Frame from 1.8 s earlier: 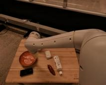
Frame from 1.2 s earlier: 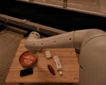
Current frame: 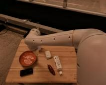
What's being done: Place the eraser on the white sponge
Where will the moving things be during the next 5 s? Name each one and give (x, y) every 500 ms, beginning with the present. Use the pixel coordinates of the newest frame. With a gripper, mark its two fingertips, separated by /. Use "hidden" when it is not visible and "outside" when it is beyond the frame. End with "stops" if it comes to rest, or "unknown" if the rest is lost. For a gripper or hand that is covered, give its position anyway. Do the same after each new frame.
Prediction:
robot's right gripper: (37, 57)/(29, 49) (36, 52)/(27, 46) (32, 54)/(22, 48) (27, 62)/(16, 57) (25, 68)/(14, 63) (25, 70)/(14, 64) (24, 70)/(13, 65) (21, 76)/(9, 73) (21, 82)/(9, 79) (23, 84)/(12, 80) (25, 82)/(15, 78)

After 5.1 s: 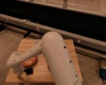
black rectangular eraser: (26, 72) (26, 72) (26, 72) (26, 72) (27, 73) (26, 74) (22, 75) (28, 70) (36, 64) (40, 59) (44, 57)
robot's right gripper: (25, 82)/(15, 77) (26, 79)/(17, 74) (27, 78)/(19, 73) (28, 78)/(20, 72) (28, 78)/(22, 73) (24, 78)/(23, 77) (20, 78)/(19, 77) (25, 74)/(25, 73) (33, 67)/(33, 66) (38, 61)/(37, 61) (41, 59)/(41, 59)

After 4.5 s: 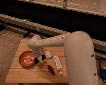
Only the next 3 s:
black rectangular eraser: (40, 59) (44, 57) (45, 55) (46, 54) (47, 53) (46, 53) (45, 56)
robot's right gripper: (38, 61)/(37, 61) (41, 59)/(41, 59) (43, 56)/(43, 56) (44, 56)/(44, 55) (47, 57)/(42, 53) (48, 58)/(41, 51) (48, 58)/(41, 51)

